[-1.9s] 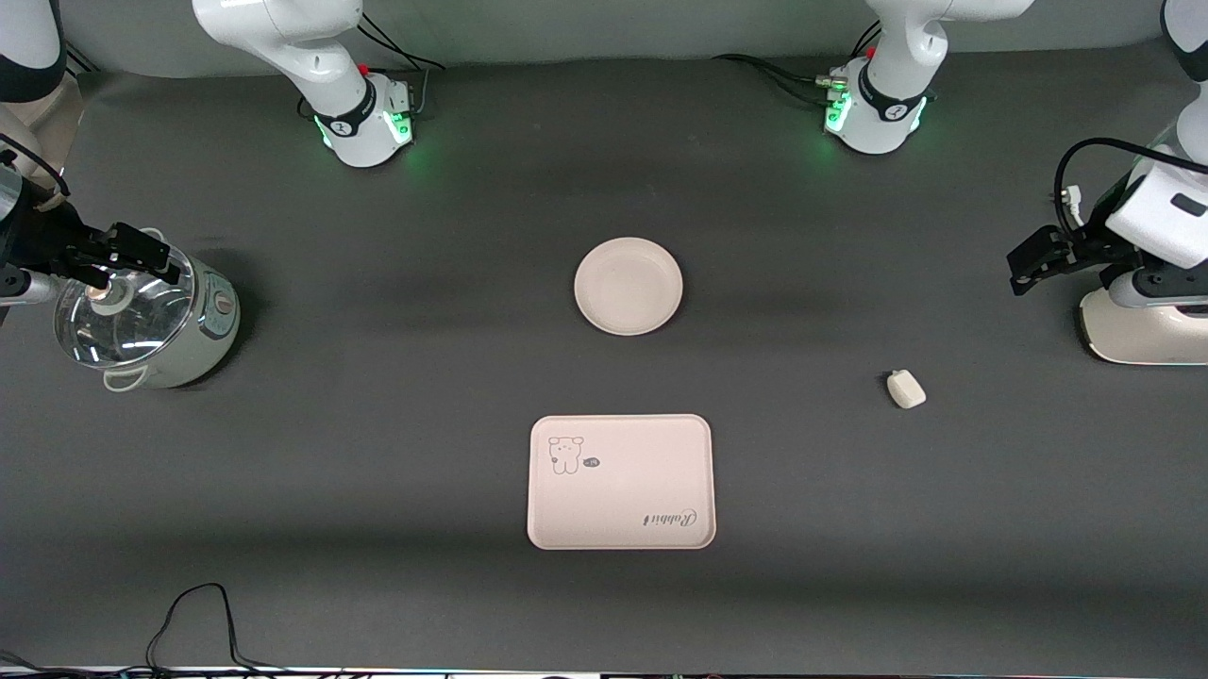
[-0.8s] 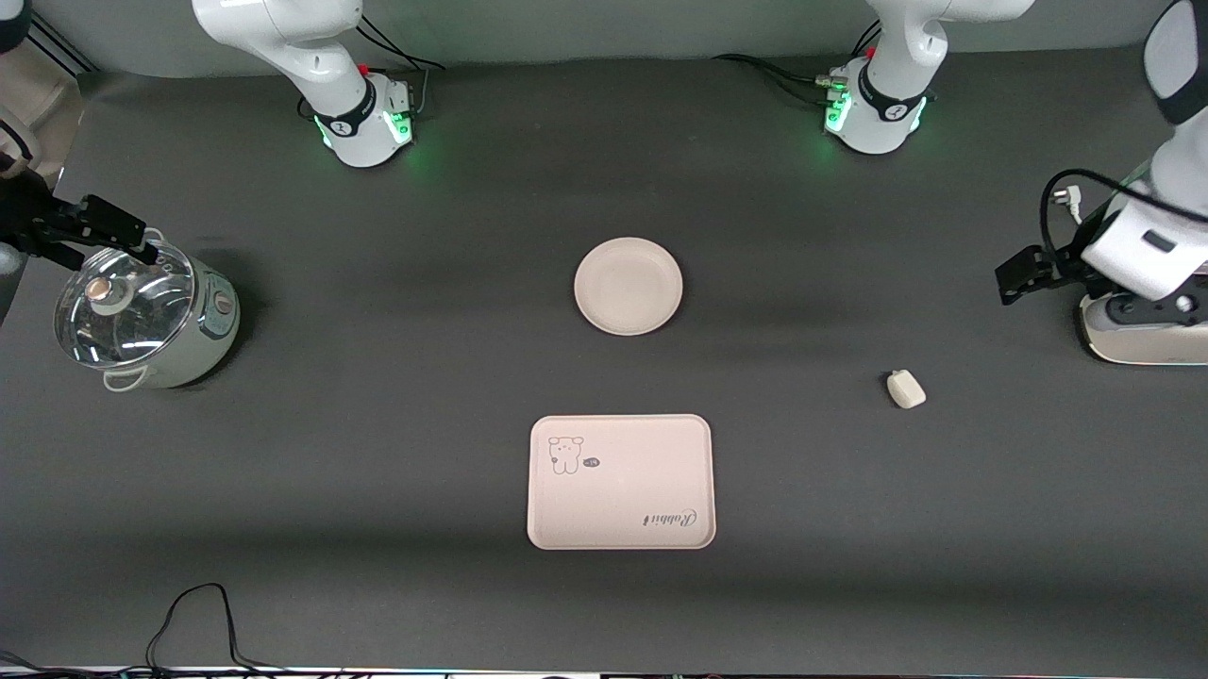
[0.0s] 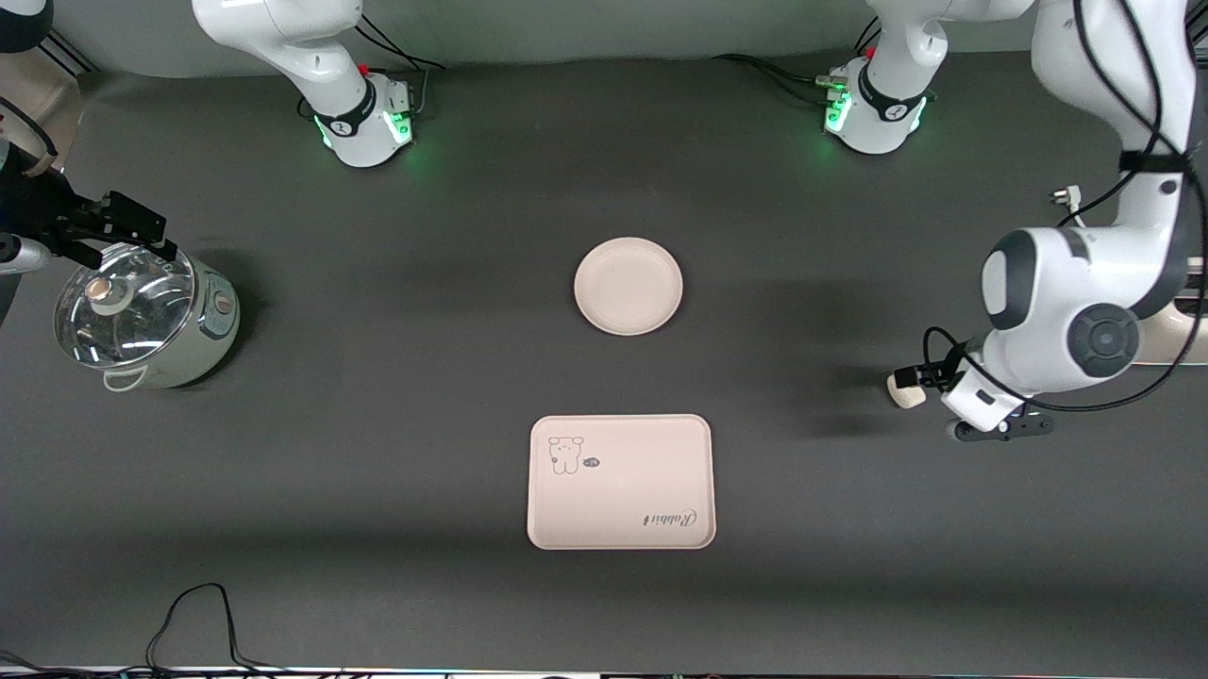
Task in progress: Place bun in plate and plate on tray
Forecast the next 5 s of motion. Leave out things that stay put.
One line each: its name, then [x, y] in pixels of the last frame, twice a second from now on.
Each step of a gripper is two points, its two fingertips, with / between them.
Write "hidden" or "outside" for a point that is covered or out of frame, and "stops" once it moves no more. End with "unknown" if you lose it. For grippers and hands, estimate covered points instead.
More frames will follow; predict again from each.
small white bun: [906, 389] [906, 389] [906, 389] [914, 383] [955, 340] [963, 275] [752, 246] hidden hidden hidden hidden
robot's left gripper: [904, 380]/[960, 374] [887, 387]/[936, 377] [884, 387]/[924, 379] [894, 388]/[907, 386] [986, 318]/[1002, 315] [1005, 243]/[1023, 240] [737, 242]/[754, 237] [615, 234]/[630, 229] [617, 275]/[630, 271] [616, 284]/[638, 276] [612, 292]/[658, 274]
robot's right gripper: [104, 262]/[172, 255] [114, 261]/[183, 253] [158, 271]/[219, 259] [187, 275]/[243, 262] [207, 278]/[266, 266] [260, 281]/[320, 270] [273, 280]/[333, 268] [300, 288]/[360, 278] [334, 304]/[394, 296] [401, 321]/[458, 312] [421, 329]/[476, 321]

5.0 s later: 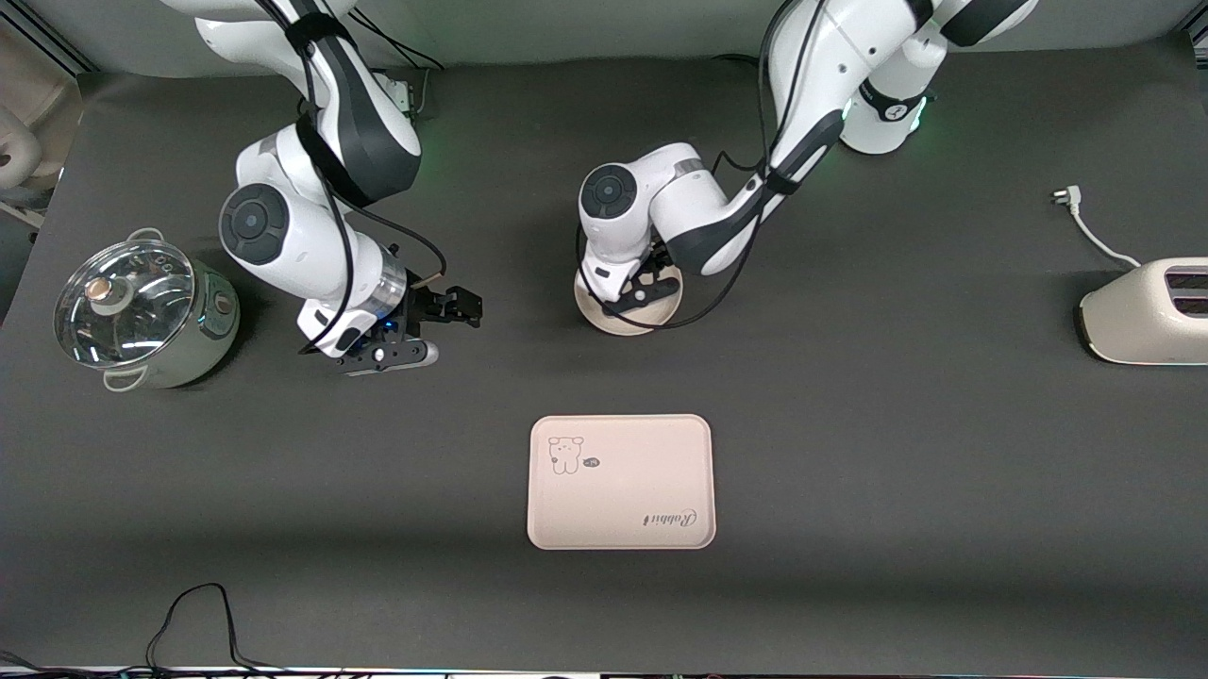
small white bun: hidden hidden hidden [625, 292] [623, 293] [618, 295] [615, 298] [617, 309] [612, 321] [602, 358] [602, 429]
round cream plate: [629, 287] [629, 287] [629, 287] [629, 287] [628, 287] [624, 287] [619, 292] [622, 302] [616, 313] [606, 347] [607, 417]
robot's left gripper: [608, 290]/[654, 273] [738, 336]/[796, 314] [932, 359]/[999, 338] [998, 331]/[1068, 311] [1039, 323]/[1113, 307] [1042, 324]/[1117, 309] [1052, 322]/[1127, 306] [1051, 319]/[1126, 303] [1047, 309]/[1122, 293] stops
robot's right gripper: [420, 330]/[475, 322] [444, 328]/[498, 321] [536, 308]/[586, 301] [550, 307]/[596, 299] [547, 304]/[591, 296] [560, 301]/[573, 299] [564, 299]/[567, 298] [566, 303]/[568, 303] [563, 316]/[566, 315] [530, 342]/[533, 342] [545, 417]/[548, 417]

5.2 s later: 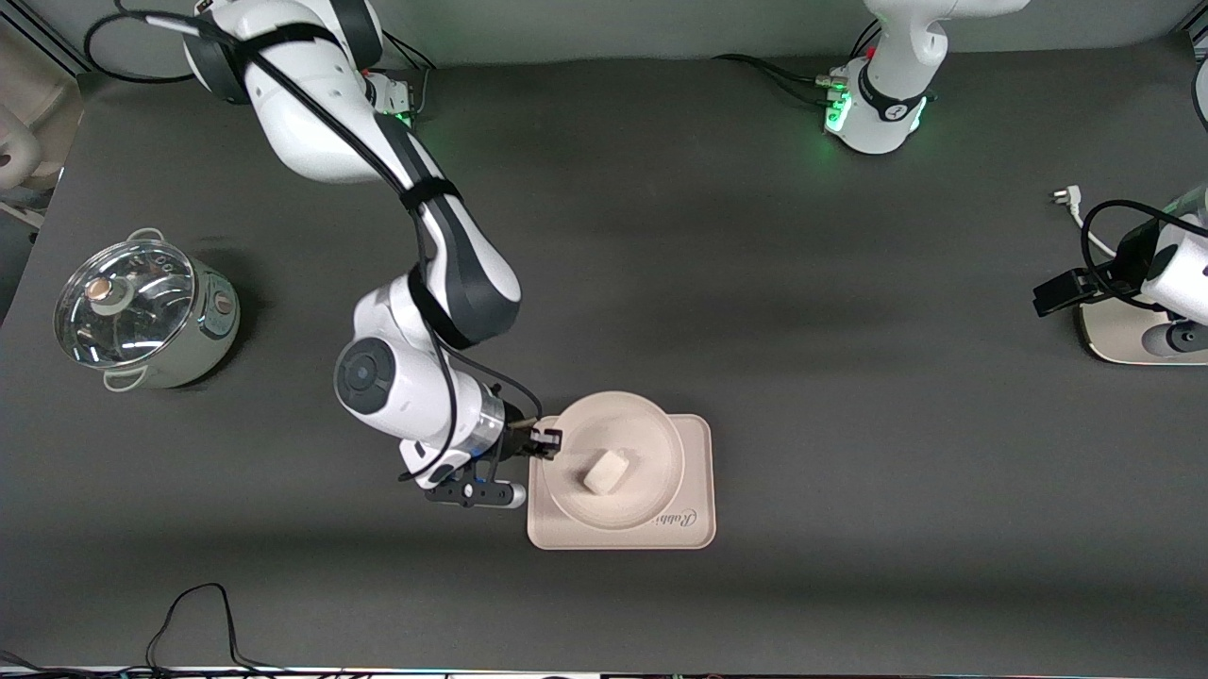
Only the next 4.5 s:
robot's left gripper: [1041, 308]/[1116, 293] [1041, 308]/[1116, 293] [1041, 308]/[1116, 293] [1041, 308]/[1116, 293] [1041, 308]/[1116, 293] [1046, 306]/[1122, 291] [1061, 279]/[1140, 264] stops
robot's right gripper: [547, 454]/[549, 454] [557, 470]/[559, 470] [552, 476]/[554, 476] [552, 475]/[555, 475] [539, 480]/[572, 481] [487, 479]/[540, 478] [321, 440]/[382, 443] [180, 382]/[244, 389] [171, 354]/[233, 360] [168, 344]/[229, 348]

